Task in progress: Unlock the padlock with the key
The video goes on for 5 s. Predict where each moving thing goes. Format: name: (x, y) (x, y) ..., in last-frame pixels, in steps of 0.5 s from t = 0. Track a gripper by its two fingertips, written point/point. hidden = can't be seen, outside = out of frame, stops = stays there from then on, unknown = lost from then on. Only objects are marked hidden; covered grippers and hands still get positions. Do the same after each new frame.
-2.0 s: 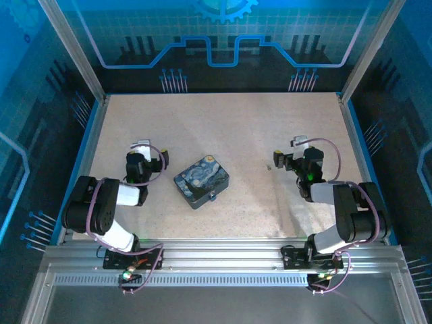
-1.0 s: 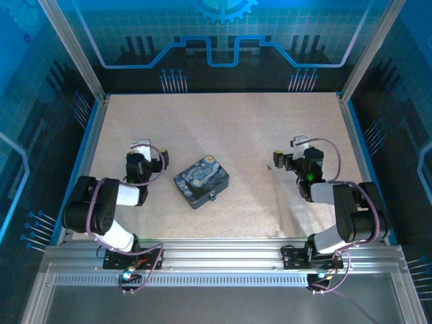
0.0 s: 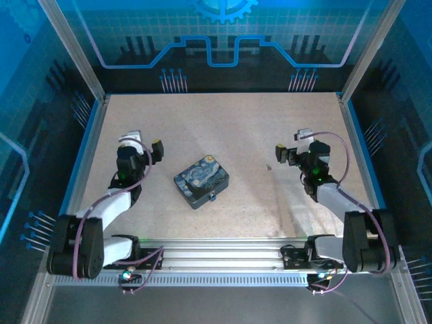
Starry Night tin box: (201, 182) (201, 182) (201, 182) (201, 182) (203, 180) (208, 177) (213, 171) (217, 169) stops
small blue padlock: (213, 197) (213, 197) (213, 197) (213, 197) (212, 197) (212, 195) (209, 188) stops
robot's left gripper: (132, 144)/(156, 141) (138, 163)/(157, 151) (165, 193)/(180, 180) (176, 192)/(189, 179) (182, 189)/(193, 177) (186, 177)/(199, 166) (194, 162)/(206, 152) (195, 158)/(210, 148) (186, 152)/(201, 144) (176, 177)/(191, 168) (174, 177)/(190, 169)
robot's right gripper: (280, 145)/(304, 141) (260, 151)/(281, 145) (232, 165)/(250, 162) (213, 169)/(230, 167) (210, 174)/(225, 172) (216, 177)/(231, 176) (219, 180)/(234, 180) (222, 177)/(238, 177) (246, 170)/(261, 171) (261, 166)/(272, 166) (263, 165)/(273, 165)

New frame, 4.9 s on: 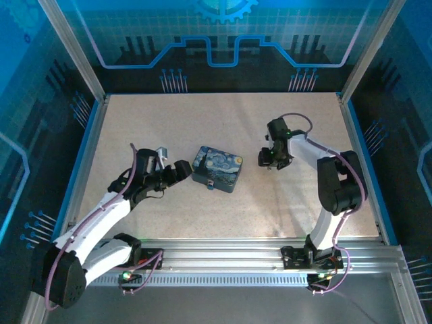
small metal key: (269, 167) hidden hidden hidden hidden (249, 161) hidden hidden hidden hidden hidden
robot's left gripper: (175, 177)/(190, 169) (173, 179)/(189, 171) (173, 180)/(189, 171) (173, 181)/(189, 172) (173, 181)/(188, 172) (182, 177)/(192, 166) (203, 169)/(210, 156) (214, 175)/(219, 163) (215, 174)/(219, 164) (216, 173)/(219, 166) (217, 171)/(218, 170)
robot's right gripper: (262, 164)/(273, 164) (264, 168)/(273, 168) (269, 168)/(274, 169) (272, 169)/(274, 169) (273, 169)/(273, 169) (260, 161)/(261, 161) (246, 160)/(247, 159) (234, 165)/(235, 165) (226, 171)/(227, 171) stops

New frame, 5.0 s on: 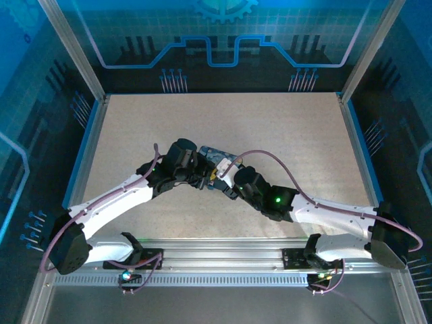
small metal key: hidden hidden (217, 164) (219, 166) (220, 166) (220, 166) (220, 166) (220, 166) (220, 164) (212, 163) (204, 171)
robot's left gripper: (217, 171)/(218, 170) (216, 168)/(217, 168) (212, 159)/(213, 158) (216, 161)/(217, 161) (217, 161)/(217, 161) (219, 162)/(219, 163) (218, 163)/(219, 163) (219, 163)/(219, 163) (213, 159)/(219, 160) (195, 155)/(209, 157) (185, 169)/(201, 168)
robot's right gripper: (223, 172)/(224, 171) (228, 165)/(236, 158) (227, 165)/(233, 161) (222, 166)/(224, 162) (221, 168)/(222, 166) (220, 170)/(221, 169) (220, 170)/(221, 170) (220, 170)/(220, 170) (221, 170)/(221, 170) (231, 167)/(231, 167) (238, 167)/(238, 167)

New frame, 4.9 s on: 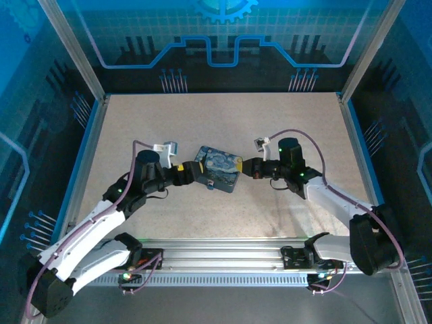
small metal key: (205, 169) (202, 179) (200, 182) (202, 184) (207, 183) (213, 177) (217, 173) (214, 177) (212, 182) hidden hidden
robot's left gripper: (185, 167)/(201, 166) (182, 179)/(198, 177) (181, 185)/(197, 181) (184, 189)/(199, 184) (191, 187)/(205, 183) (198, 181)/(211, 177) (205, 176)/(217, 172) (198, 176)/(211, 175) (198, 180)/(210, 182) (202, 182)/(212, 184) (206, 180)/(215, 181)

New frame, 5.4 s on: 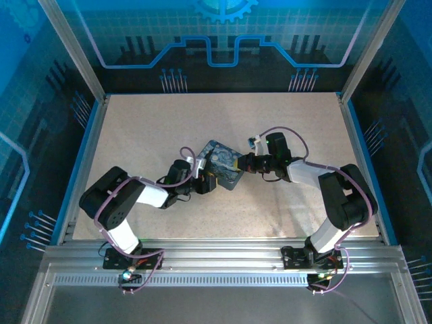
robot's left gripper: (209, 179)/(217, 181) (212, 181)/(219, 183) (213, 182)/(218, 183) (213, 181)/(218, 182) (213, 181)/(218, 181) (214, 182)/(218, 182) (213, 185)/(216, 184) (214, 187)/(217, 185) (214, 184)/(217, 183) stops
robot's right gripper: (235, 164)/(235, 165) (235, 164)/(235, 164) (234, 164)/(235, 164) (234, 163)/(234, 163) (234, 162)/(234, 163) (233, 161)/(234, 161) (241, 163)/(242, 163) (233, 182)/(233, 182) (231, 194)/(231, 194) (228, 192)/(229, 192) (227, 191)/(227, 191)

